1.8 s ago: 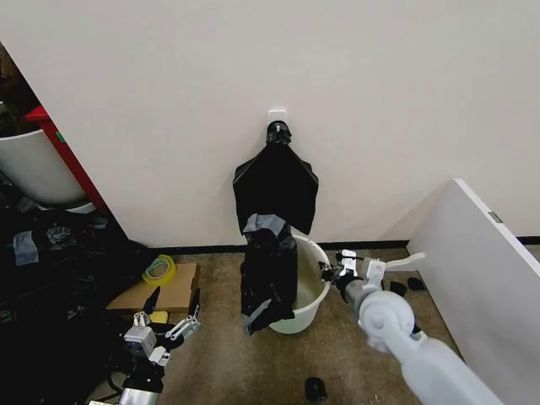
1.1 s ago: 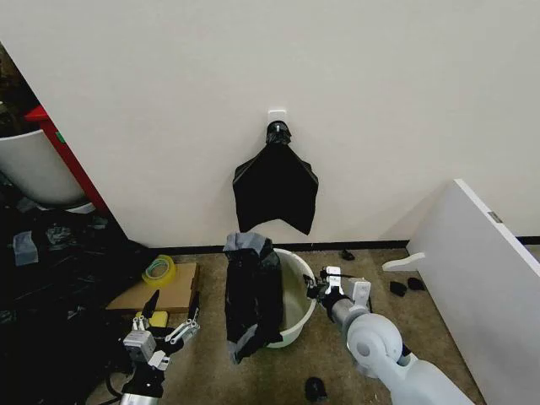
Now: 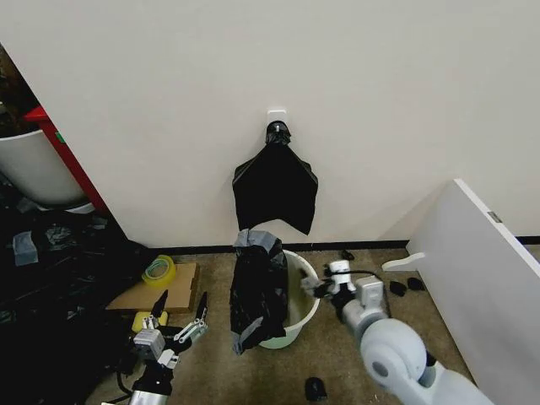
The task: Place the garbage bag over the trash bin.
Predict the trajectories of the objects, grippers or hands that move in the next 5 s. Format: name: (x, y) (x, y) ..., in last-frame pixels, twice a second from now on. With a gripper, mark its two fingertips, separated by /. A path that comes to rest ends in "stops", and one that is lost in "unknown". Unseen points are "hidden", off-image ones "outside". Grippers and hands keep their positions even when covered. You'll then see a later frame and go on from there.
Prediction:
black garbage bag: (259, 290) (259, 290) (259, 290) (260, 289) (260, 289) (260, 289) (260, 288) (262, 287) (260, 286) (257, 275) (260, 269)
white trash bin: (278, 298) (278, 298) (279, 298) (279, 298) (279, 298) (279, 298) (279, 298) (281, 298) (276, 294) (263, 283) (256, 279)
robot's left gripper: (167, 294)/(203, 295) (166, 295)/(201, 296) (172, 295)/(207, 296) (185, 294)/(219, 296) (195, 277)/(228, 281) (222, 279)/(249, 280) (230, 281)/(250, 280) (238, 285)/(243, 284) (236, 287)/(237, 287) (224, 274)/(224, 274) (218, 276)/(218, 276)
robot's right gripper: (325, 265)/(304, 268) (282, 283)/(253, 295) (277, 285)/(261, 291) (277, 285)/(277, 285) (276, 285)/(276, 285) (275, 285)/(275, 285) (275, 286)/(275, 286) (275, 284)/(275, 284) (276, 284)/(276, 284) (290, 268)/(290, 268) (309, 265)/(309, 265)

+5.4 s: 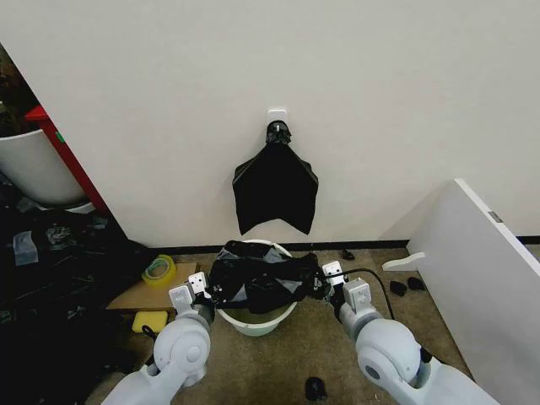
black garbage bag: (262, 277) (258, 280) (263, 291) (269, 300) (270, 302) (270, 304) (269, 306) (265, 304) (264, 305) (266, 308) (268, 308)
white trash bin: (256, 287) (255, 287) (261, 296) (266, 303) (267, 306) (268, 310) (270, 316) stops
robot's left gripper: (217, 284)/(217, 284) (215, 282)/(216, 282) (223, 280)/(224, 280) (227, 282)/(228, 282) (228, 284)/(229, 284) (231, 279)/(231, 279) (237, 283)/(238, 283) (229, 279)/(230, 279) (224, 287)/(225, 287) (227, 292)/(228, 292) (229, 290)/(230, 290)
robot's right gripper: (313, 267)/(313, 267) (309, 264)/(293, 273) (295, 252)/(268, 281) (286, 257)/(272, 274) (278, 278)/(278, 278) (289, 250)/(288, 250) (310, 249)/(310, 249) (321, 257)/(321, 257) (322, 263)/(307, 272) (305, 281)/(280, 296) (300, 288)/(291, 293)

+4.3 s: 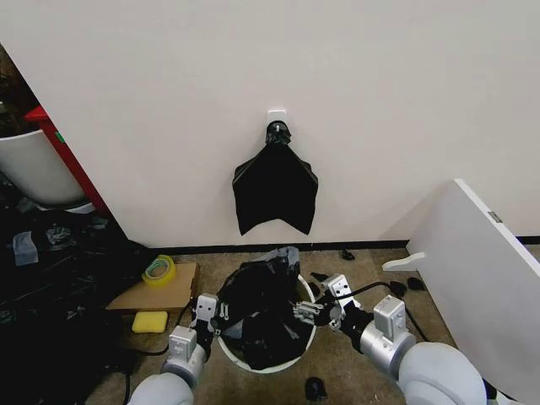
black garbage bag: (266, 308) (268, 308) (269, 309) (272, 301) (274, 296) (274, 299) (273, 299) (274, 298) (277, 299) (278, 302) (274, 296)
white trash bin: (267, 317) (268, 318) (269, 318) (270, 316) (269, 311) (269, 308) (268, 307) (269, 307) (273, 308) (276, 311) (272, 299)
robot's left gripper: (226, 290)/(227, 290) (229, 290)/(229, 290) (228, 289)/(228, 289) (226, 287)/(227, 287) (229, 283)/(229, 283) (226, 284)/(226, 284) (226, 285)/(226, 285) (225, 282)/(226, 282) (235, 282)/(235, 282) stops
robot's right gripper: (310, 276)/(285, 291) (302, 285)/(288, 294) (299, 292)/(299, 292) (313, 278)/(313, 278) (332, 280)/(332, 280) (331, 300)/(331, 300) (333, 298)/(325, 301) (358, 272)/(333, 279) (302, 297)/(278, 315) (293, 307)/(285, 314) (288, 310)/(288, 310)

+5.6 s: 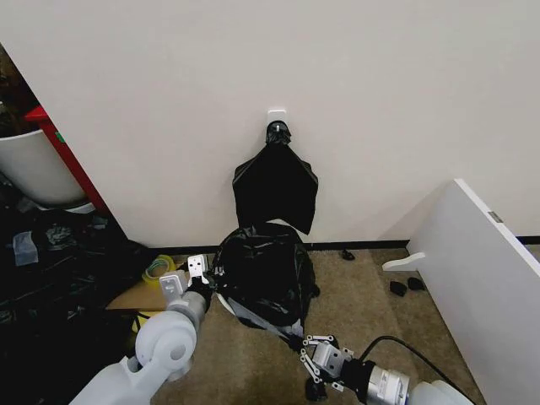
black garbage bag: (265, 281) (275, 283) (278, 288) (270, 282) (263, 277) (262, 281) (281, 297) (291, 307) (296, 315) (296, 318) (298, 321)
white trash bin: (263, 275) (273, 282) (277, 286) (270, 281) (263, 276) (263, 278) (280, 293) (289, 304) (294, 311) (295, 314) (296, 316)
robot's left gripper: (221, 262)/(222, 262) (232, 268)/(233, 268) (239, 279)/(240, 278) (233, 278)/(233, 277) (222, 272)/(222, 271) (218, 267)/(219, 267) (241, 269)/(242, 269) (253, 277)/(254, 277) (254, 282)/(255, 282) (253, 286)/(254, 286) (257, 291)/(258, 291)
robot's right gripper: (280, 337)/(280, 338) (286, 334)/(286, 334) (293, 337)/(293, 337) (296, 333)/(289, 349) (290, 333)/(274, 377) (301, 303)/(278, 338) (298, 287)/(277, 294) (285, 293)/(283, 293) (277, 294)/(277, 294) stops

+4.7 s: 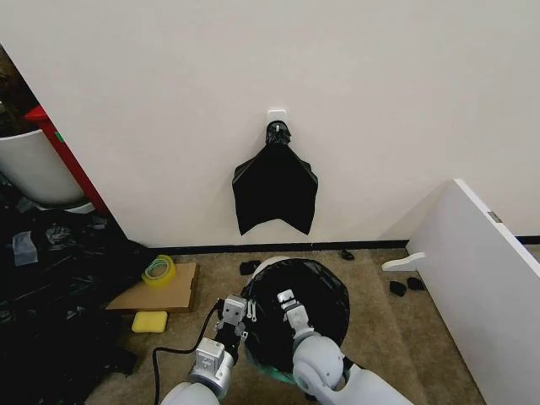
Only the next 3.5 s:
black garbage bag: (296, 319) (299, 323) (301, 327) (303, 330) (300, 329) (288, 315) (279, 302) (276, 294)
white trash bin: (294, 314) (297, 317) (299, 320) (301, 322) (298, 322) (287, 309) (278, 299) (275, 294)
robot's left gripper: (254, 285)/(254, 285) (258, 289)/(259, 289) (258, 288)/(258, 288) (260, 292)/(261, 292) (257, 295)/(257, 295) (247, 294)/(247, 294) (237, 294)/(237, 293) (235, 293)/(241, 290)
robot's right gripper: (280, 298)/(280, 298) (280, 299)/(280, 299) (282, 299)/(282, 299) (283, 299)/(283, 299) (279, 296)/(279, 296) (279, 299)/(269, 303) (314, 272)/(283, 279) (320, 274)/(285, 281)

